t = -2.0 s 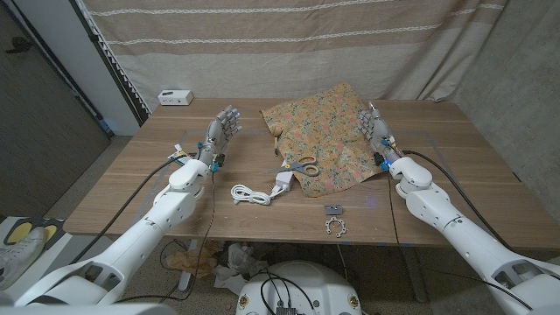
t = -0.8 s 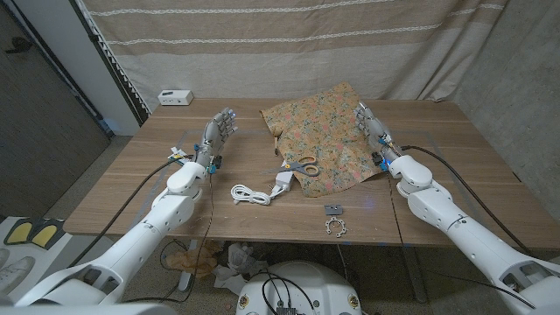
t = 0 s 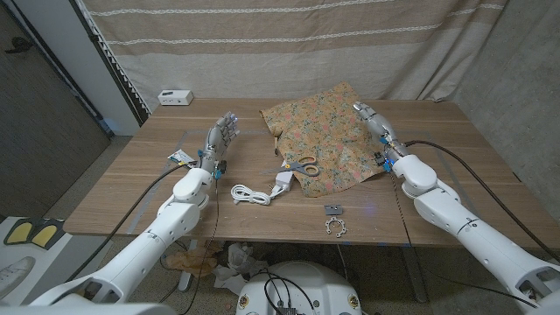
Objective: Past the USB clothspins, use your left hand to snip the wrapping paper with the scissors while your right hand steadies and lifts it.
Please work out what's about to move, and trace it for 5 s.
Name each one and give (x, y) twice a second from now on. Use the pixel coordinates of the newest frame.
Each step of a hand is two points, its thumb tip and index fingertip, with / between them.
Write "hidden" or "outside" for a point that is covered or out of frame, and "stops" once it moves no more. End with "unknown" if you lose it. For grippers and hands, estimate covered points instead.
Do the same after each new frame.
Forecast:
left robot hand: (223, 119)/(230, 113) (221, 119)/(227, 112) (216, 117)/(222, 109) (212, 116)/(219, 108) stops
right robot hand: (357, 111)/(354, 104) (343, 111)/(346, 102) (331, 115)/(333, 105) (323, 119)/(323, 107) (317, 125)/(317, 110) (311, 133)/(311, 115) (306, 140)/(306, 121) (303, 147)/(303, 127) (303, 153)/(300, 131) (302, 158)/(298, 136) (297, 164)/(295, 142)

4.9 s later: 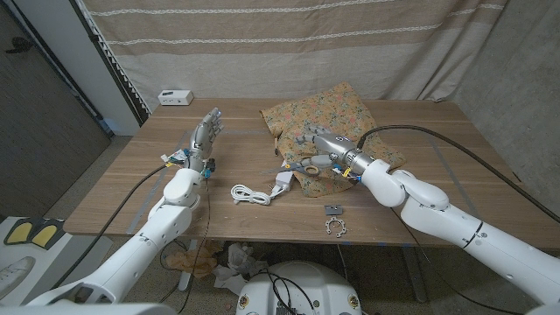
right robot hand: (298, 164)/(296, 141) (294, 166)/(294, 146) (292, 168)/(291, 150) (291, 169)/(289, 153) (290, 170)/(287, 156) (289, 170)/(286, 158) stops

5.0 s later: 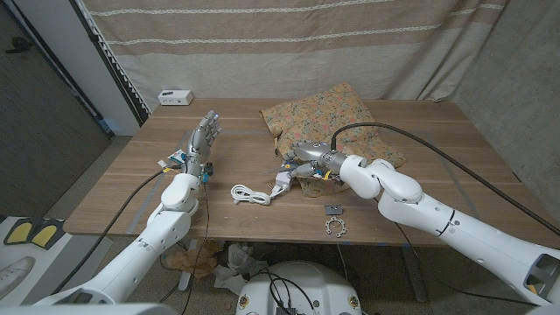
grey and yellow scissors: (298, 167) (298, 167) (297, 167) (295, 168) (293, 168) (290, 168) (290, 167) (293, 163) (297, 155) (300, 147) (304, 137)
right robot hand: (289, 173)/(284, 161) (288, 173)/(284, 162) (288, 173)/(283, 162) (287, 173)/(283, 162) (287, 172)/(283, 163) (287, 172)/(282, 163) (287, 171)/(282, 162) (290, 166)/(286, 157) (294, 159)/(290, 149) (298, 149)/(294, 140) (303, 138)/(300, 129)

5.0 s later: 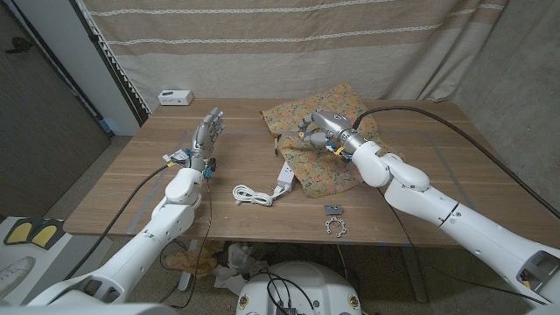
grey and yellow scissors: (304, 137) (309, 130) (311, 126) (312, 122) (312, 120) (313, 116) (313, 114) (314, 112) (315, 111) stops
left robot hand: (211, 116)/(217, 108) (214, 113)/(221, 105) (216, 113)/(223, 105) (218, 111)/(225, 104) (218, 111)/(226, 103) (219, 111)/(227, 103) (219, 111)/(227, 104) (219, 111)/(227, 104) (219, 112)/(227, 104) (219, 113)/(227, 106) (222, 112)/(231, 106)
right robot hand: (303, 138)/(300, 129) (307, 130)/(305, 121) (310, 126)/(306, 116) (312, 122)/(306, 111) (311, 118)/(307, 108) (311, 115)/(309, 105) (312, 111)/(312, 103) (313, 108)/(313, 101) (313, 107)/(314, 99) stops

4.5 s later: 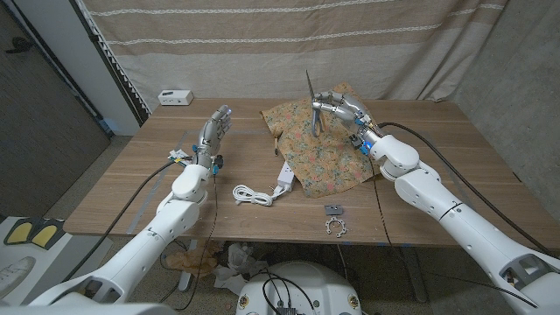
left robot hand: (219, 113)/(227, 106) (222, 112)/(231, 106) (226, 112)/(236, 105) (231, 110)/(242, 104) (237, 108)/(249, 103) (242, 108)/(255, 104) stops

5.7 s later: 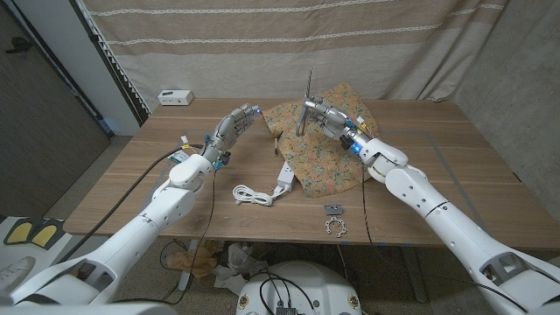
left robot hand: (242, 110)/(257, 107) (242, 110)/(257, 108) (242, 110)/(257, 108) (242, 110)/(257, 108) (243, 110)/(258, 107) (246, 110)/(261, 107) (251, 111)/(265, 108) (256, 111)/(271, 107) (263, 111)/(278, 107) (268, 111)/(282, 106) (270, 111)/(284, 106)

